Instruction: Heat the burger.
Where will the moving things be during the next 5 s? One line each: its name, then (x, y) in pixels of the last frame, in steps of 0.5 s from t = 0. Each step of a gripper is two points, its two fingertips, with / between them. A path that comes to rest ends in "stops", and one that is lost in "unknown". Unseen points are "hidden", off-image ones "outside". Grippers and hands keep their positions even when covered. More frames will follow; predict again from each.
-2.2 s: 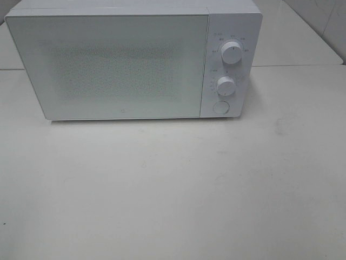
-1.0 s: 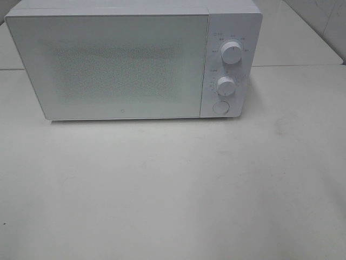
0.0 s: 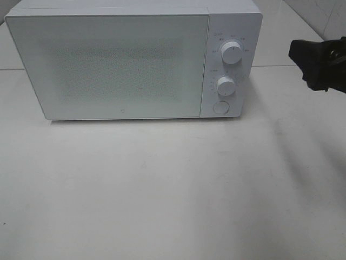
right gripper: (294, 43)/(296, 41) (280, 73)/(283, 71) (250, 107)/(253, 104) (238, 112)/(241, 110) (232, 110)/(236, 108) (243, 118)/(243, 115) (238, 130)/(238, 127) (228, 128)/(228, 125) (222, 117)/(222, 114) (221, 109)/(221, 107) (220, 108)/(220, 105)

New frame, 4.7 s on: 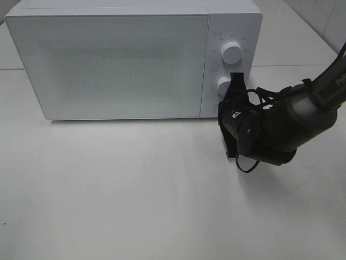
white microwave door: (115, 69) (115, 69) (115, 69) (97, 97) (69, 114) (61, 119) stops
right gripper: (222, 107)/(222, 105) (220, 108)/(220, 105) (219, 107)/(219, 104) (218, 107)/(218, 104) (218, 107)/(218, 104) (217, 107)/(217, 104) (219, 105)/(219, 102) (223, 118)/(224, 115) (211, 136)/(210, 133) (227, 141)/(224, 138) (242, 141)/(238, 136)

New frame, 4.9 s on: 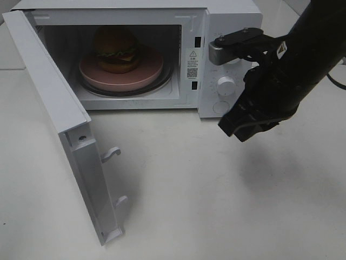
right gripper: (242, 141)/(238, 136) (244, 141)/(241, 133) (250, 153)/(248, 150) (229, 136)/(228, 134) (193, 114)/(191, 112) (172, 111)/(170, 108) (157, 111)/(154, 107) (145, 109)/(142, 101) (140, 103)/(136, 91) (138, 95)/(136, 87) (137, 94)/(136, 89)

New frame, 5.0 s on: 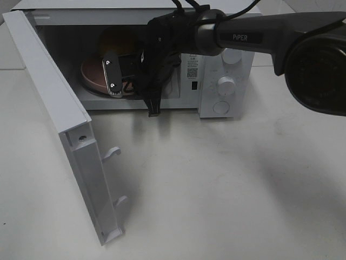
pink plate: (123, 70) (130, 71) (131, 79) (131, 86) (131, 93) (146, 99) (167, 105) (195, 109) (230, 113) (274, 116) (312, 119)
burger with lettuce and cheese: (121, 50) (126, 52) (126, 59) (125, 65) (124, 70) (140, 74) (160, 79) (185, 78) (217, 77) (260, 80) (303, 83)
right gripper: (137, 94)/(136, 89) (145, 94)/(144, 89) (149, 100)/(147, 95) (152, 105)/(150, 101) (155, 111)/(153, 106) (173, 120)/(171, 115) (198, 131)/(195, 126) (230, 148)/(227, 141) (264, 165)/(258, 152) (300, 172)/(295, 159) outside

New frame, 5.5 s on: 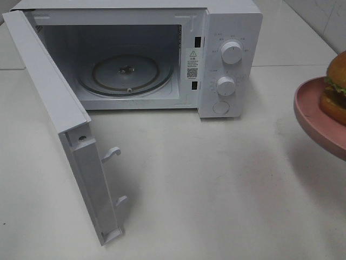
pink plate: (345, 122) hidden hidden hidden (345, 176) stops
right gripper: outside outside outside (345, 187)/(345, 179) (340, 185)/(341, 177) (326, 186)/(330, 179) (311, 192)/(328, 179) (292, 190)/(328, 179) (300, 175)/(322, 175) (312, 165)/(324, 173) outside

